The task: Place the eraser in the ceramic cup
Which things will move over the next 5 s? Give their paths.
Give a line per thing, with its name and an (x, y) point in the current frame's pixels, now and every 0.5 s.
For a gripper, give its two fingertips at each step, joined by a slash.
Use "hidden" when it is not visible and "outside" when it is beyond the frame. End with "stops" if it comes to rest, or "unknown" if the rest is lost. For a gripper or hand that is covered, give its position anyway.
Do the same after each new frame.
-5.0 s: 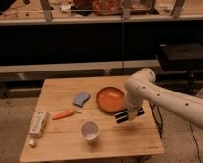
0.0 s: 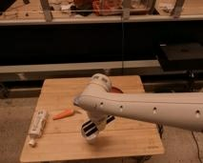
black and white striped eraser: (98, 124) (98, 124) (97, 125) (96, 125) (95, 126) (95, 126) (94, 127) (94, 127) (93, 127) (92, 127) (91, 128)
robot's right gripper: (96, 122)/(94, 119) (95, 123)/(93, 120) (94, 124)/(93, 121) (93, 125)/(92, 122) (92, 125)/(91, 122) (92, 125)/(90, 122) (92, 125)/(90, 122) (92, 124)/(90, 122) (92, 124)/(90, 122) (90, 125)/(88, 122) (88, 126)/(86, 123)

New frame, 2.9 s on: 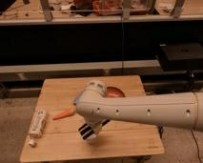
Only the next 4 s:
black and white striped eraser: (94, 127) (94, 127) (94, 127) (92, 127) (91, 128) (90, 129) stops
robot's right gripper: (92, 125)/(90, 122) (92, 125)/(90, 122) (92, 124)/(90, 122) (90, 125)/(88, 122) (89, 126)/(87, 123) (87, 126)/(86, 124) (87, 128)/(85, 125) (91, 133)/(80, 121) (93, 135)/(79, 119)

